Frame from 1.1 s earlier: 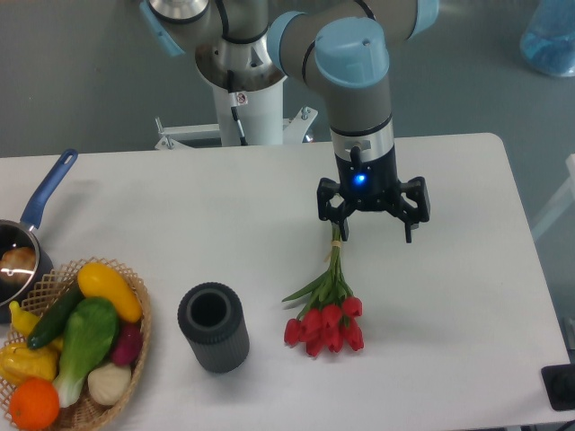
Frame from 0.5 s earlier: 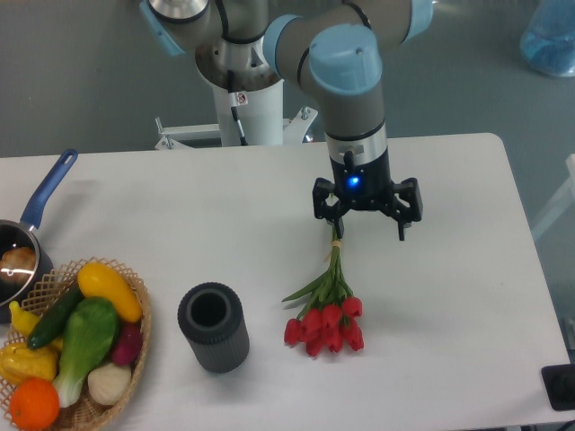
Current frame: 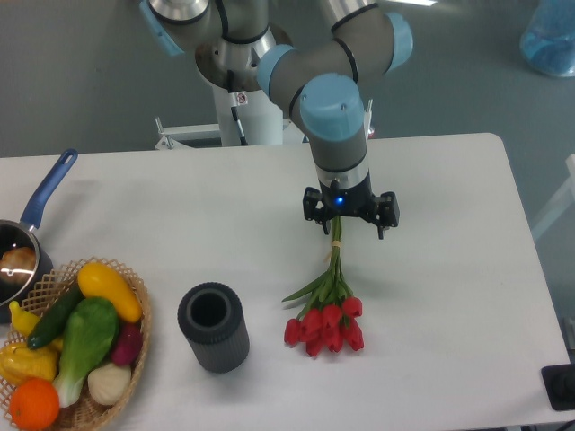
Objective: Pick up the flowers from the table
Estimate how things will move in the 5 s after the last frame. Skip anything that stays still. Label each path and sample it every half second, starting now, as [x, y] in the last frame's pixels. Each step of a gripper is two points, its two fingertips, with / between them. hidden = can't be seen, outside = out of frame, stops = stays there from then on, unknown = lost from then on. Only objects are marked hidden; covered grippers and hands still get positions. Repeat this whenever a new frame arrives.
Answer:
bunch of red tulips: [327, 303] [327, 303] [327, 303] [327, 303] [327, 303] [327, 303] [327, 303] [327, 303] [328, 303] [330, 305] [344, 315]
gripper: [380, 234]/[330, 230] [368, 238]/[322, 232] [359, 248]/[313, 242] [358, 250]/[312, 245] [360, 259]/[315, 253] [356, 259]/[313, 253] [356, 263]/[315, 257] [348, 263]/[323, 260] [340, 263]/[329, 261] [340, 263]/[334, 263] [356, 267]/[350, 266]

